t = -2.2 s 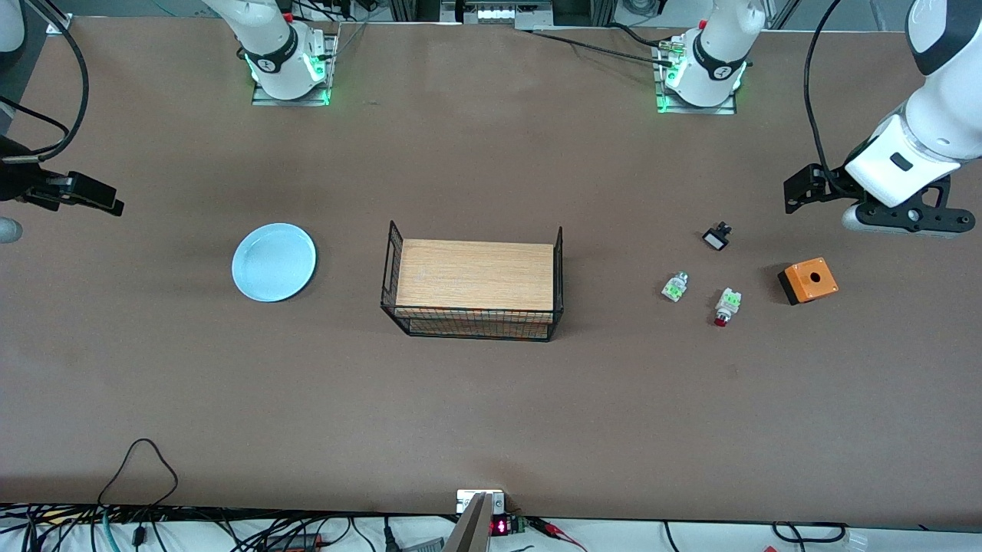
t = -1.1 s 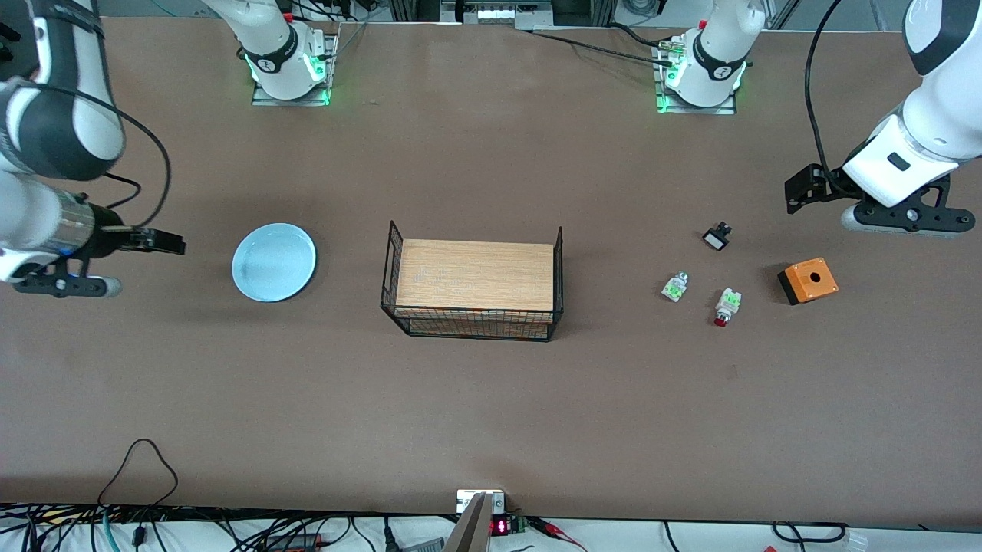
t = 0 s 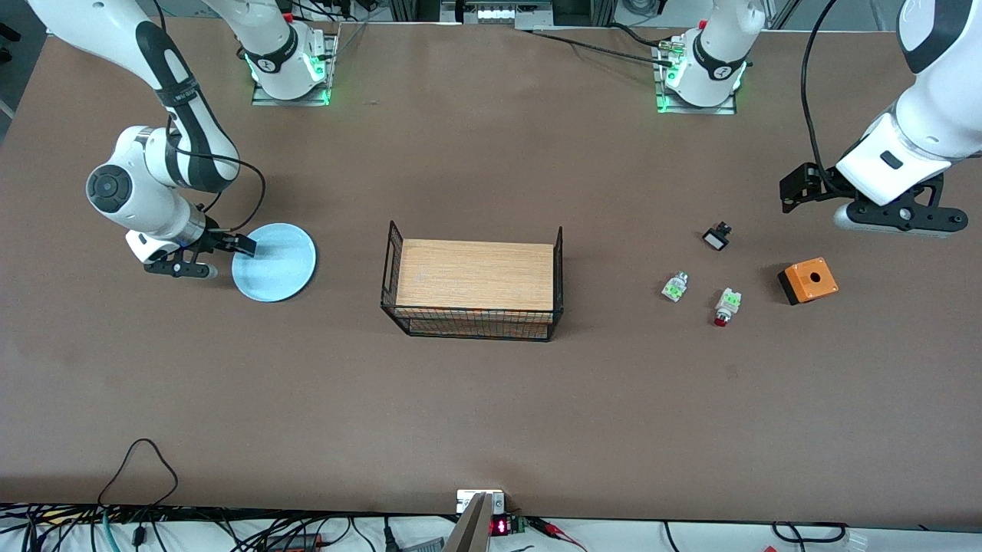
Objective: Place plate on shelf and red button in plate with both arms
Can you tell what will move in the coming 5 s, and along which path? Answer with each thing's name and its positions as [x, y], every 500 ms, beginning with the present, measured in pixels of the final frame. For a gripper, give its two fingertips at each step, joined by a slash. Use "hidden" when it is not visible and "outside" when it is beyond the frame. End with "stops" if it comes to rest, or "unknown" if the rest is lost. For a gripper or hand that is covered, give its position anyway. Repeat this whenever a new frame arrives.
light blue plate: [275, 262] [275, 262] [274, 261] [266, 254] [247, 229] [297, 212] [366, 209] [444, 224] [465, 250] [474, 258] [474, 264]
robot's left gripper: [785, 208]/[847, 214] [786, 208]/[847, 214] [786, 208]/[847, 214] [786, 208]/[847, 214] [786, 208]/[848, 213] [787, 209]/[848, 215] [787, 209]/[848, 215] [784, 207]/[845, 213] [760, 215]/[813, 220] [726, 277]/[773, 284] [708, 299]/[750, 309]
robot's right gripper: [212, 249]/[250, 253] [224, 253]/[249, 256] [236, 256]/[239, 257] [227, 248]/[228, 248] [199, 221]/[200, 221] [224, 194]/[225, 194] [326, 170]/[327, 171] [407, 188]/[408, 189] [433, 211]/[434, 212] [441, 221]/[442, 222] [443, 227]/[443, 228]

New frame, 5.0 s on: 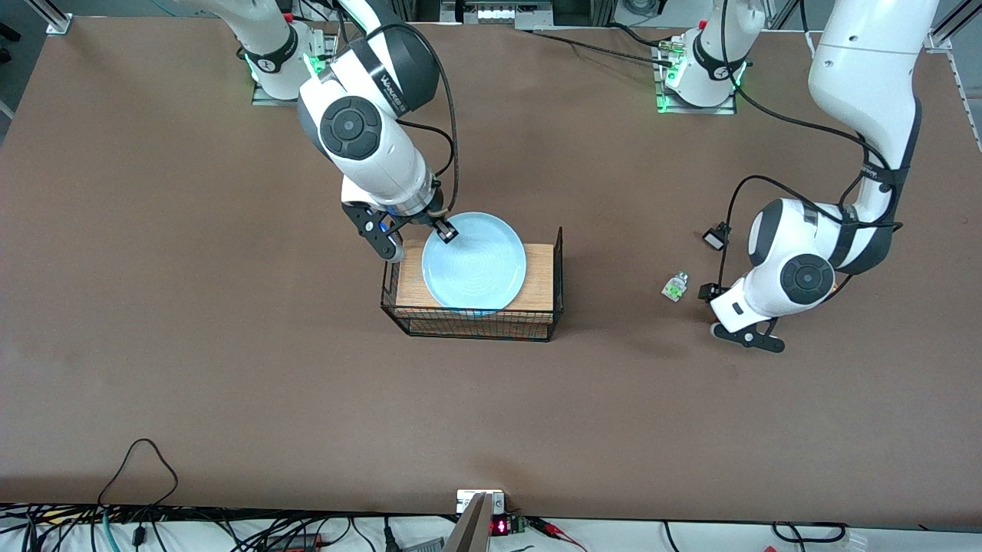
robot's left gripper: [708, 299]/[750, 309] [711, 300]/[743, 309] [720, 299]/[737, 304] [729, 279]/[749, 285] [655, 244]/[677, 248] [532, 208]/[555, 212] [479, 236]/[499, 240] [479, 254]/[501, 259] [476, 233]/[524, 243] [511, 219]/[564, 226] [607, 232]/[666, 228]
robot's right gripper: [443, 227]/[443, 228] [446, 232]/[447, 233] [432, 236]/[441, 247] [395, 201]/[426, 237] [269, 187]/[316, 218] [102, 217]/[162, 230] [27, 226]/[88, 230] [57, 223]/[114, 227] [62, 211]/[118, 216] stops

